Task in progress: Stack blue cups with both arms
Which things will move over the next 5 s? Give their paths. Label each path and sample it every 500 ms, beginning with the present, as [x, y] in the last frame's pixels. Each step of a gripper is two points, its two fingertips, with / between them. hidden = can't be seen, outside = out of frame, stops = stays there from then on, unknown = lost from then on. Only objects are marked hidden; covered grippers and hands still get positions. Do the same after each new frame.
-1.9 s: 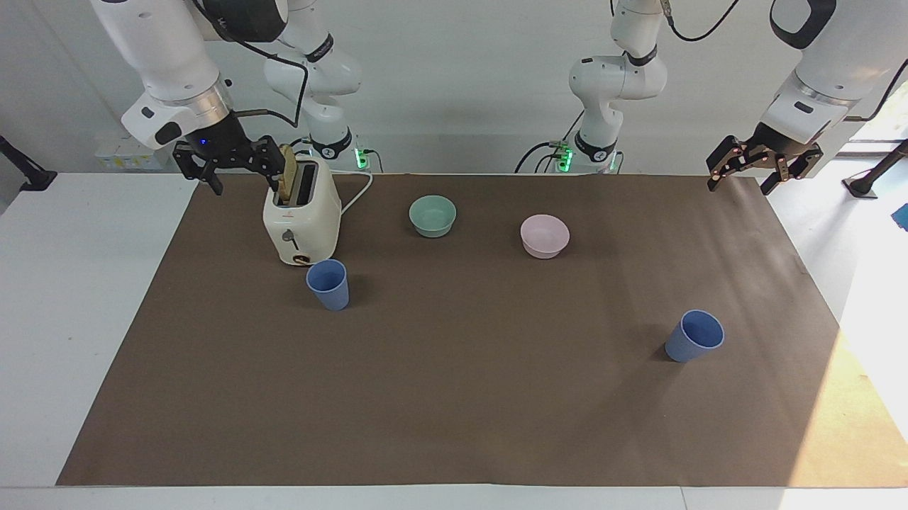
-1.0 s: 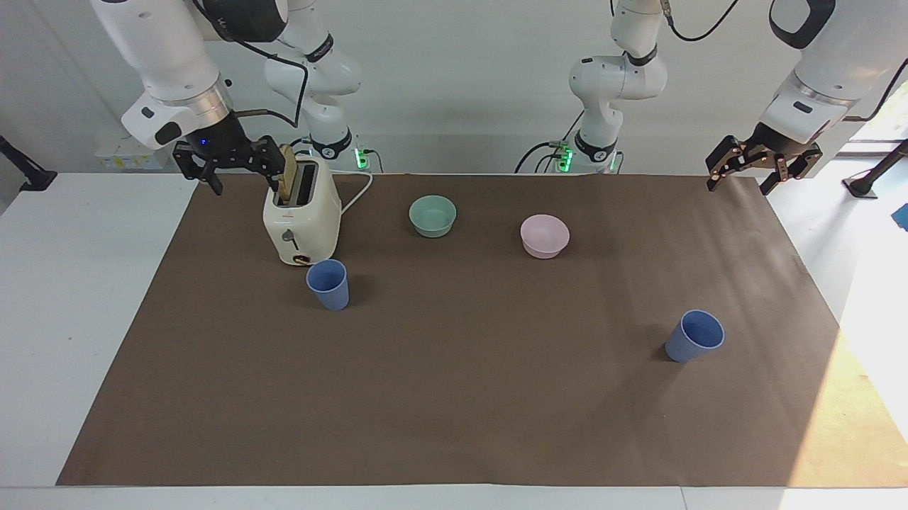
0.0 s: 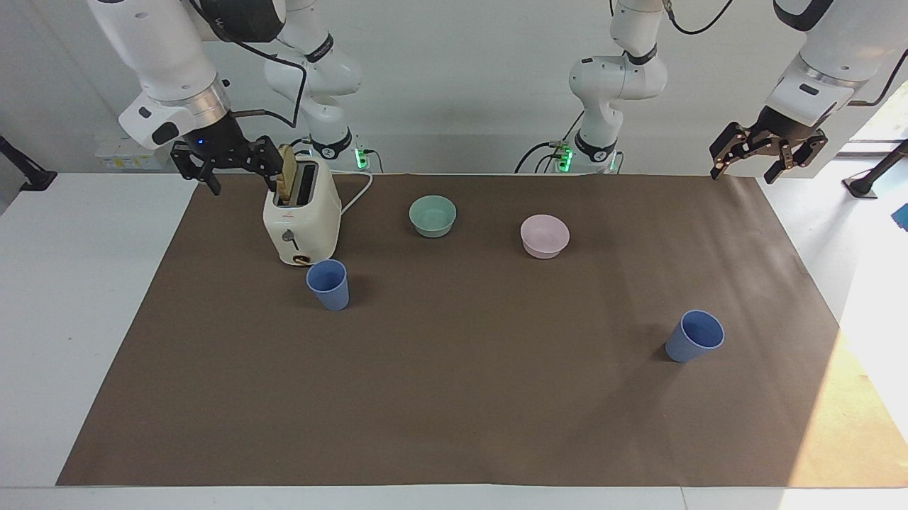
robot's left gripper: [717, 177]/[767, 180] [720, 172]/[770, 175] [720, 172]/[770, 175] [720, 172]/[770, 175] [720, 172]/[770, 175] [718, 171]/[768, 174] [720, 194]/[771, 196] [730, 262]/[777, 263] [715, 309]/[755, 310] [713, 321]/[749, 321] [708, 332]/[731, 332]

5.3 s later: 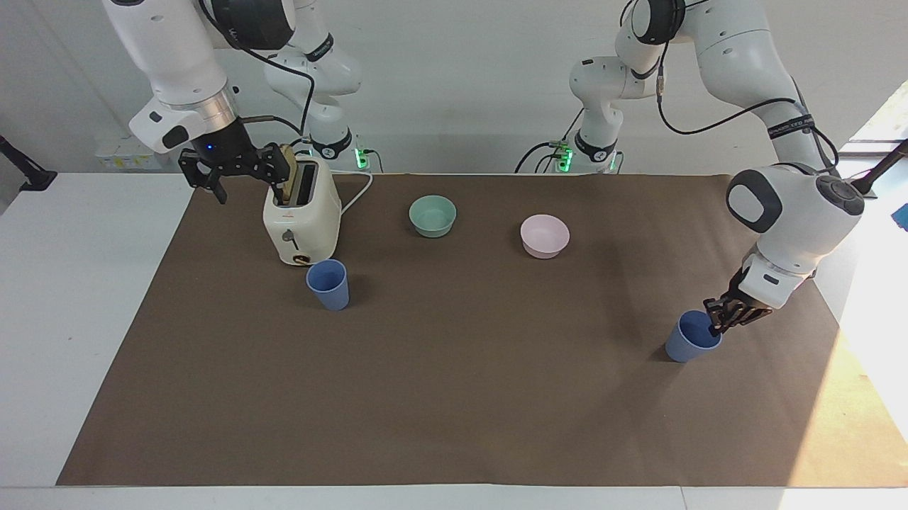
blue cup: [694, 336] [665, 330] [575, 312] [499, 295] [482, 290] stops
robot's left gripper: [715, 334]/[716, 333] [701, 328]/[702, 328] [587, 312]/[588, 312] [509, 296]/[511, 297] [492, 290]/[512, 294] [533, 279]/[576, 285] [649, 243]/[697, 250] [717, 205]/[768, 209] [750, 185]/[801, 189] [760, 176]/[813, 181] [756, 177]/[808, 181]
robot's right gripper: [226, 200]/[278, 196] [225, 200]/[277, 198] [225, 200]/[276, 198] [227, 205]/[278, 203] [235, 219]/[285, 218] [257, 247]/[303, 244] [279, 280]/[322, 277] [286, 291]/[326, 288] [301, 292]/[323, 290] [314, 290]/[316, 290] [311, 282]/[313, 282]

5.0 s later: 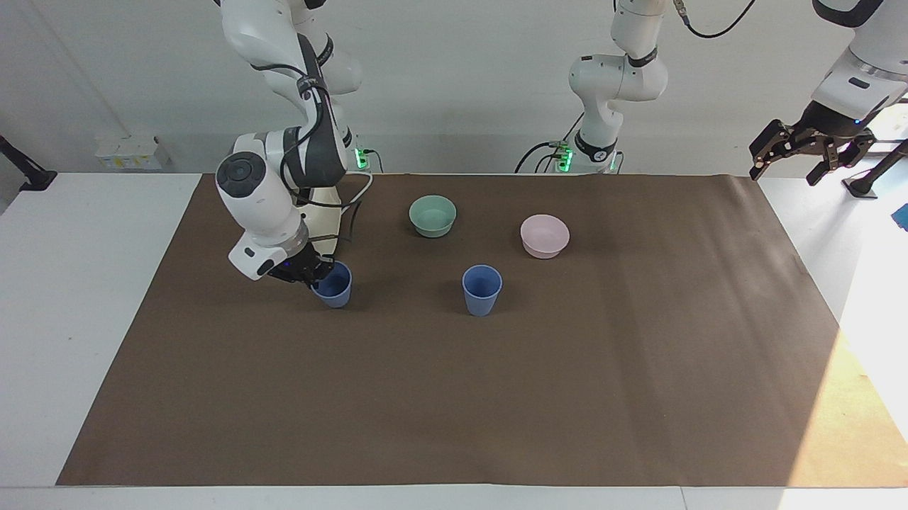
blue cup: [332, 283] [324, 262] [349, 257] [412, 254] [477, 255] [484, 265] [483, 271] [485, 282] stops
robot's left gripper: [756, 177]/[809, 181] [735, 178]/[789, 185] stops
robot's right gripper: [311, 284]/[314, 284] [303, 263]/[305, 263] [326, 258]/[329, 257] [404, 245]/[407, 245] [454, 252]/[457, 252] [462, 262]/[464, 262] [461, 267]/[464, 268] [464, 273]/[472, 274] [438, 273]/[478, 275] [322, 258]/[374, 254] [253, 224]/[308, 220]

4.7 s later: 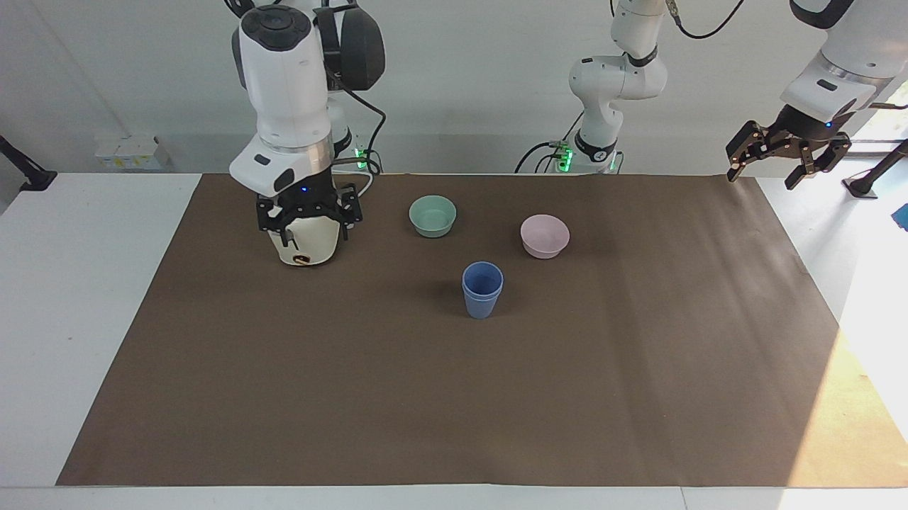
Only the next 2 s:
robot's right gripper: [289, 243]/[343, 238] [234, 221]/[289, 218] [216, 213]/[270, 213] stops

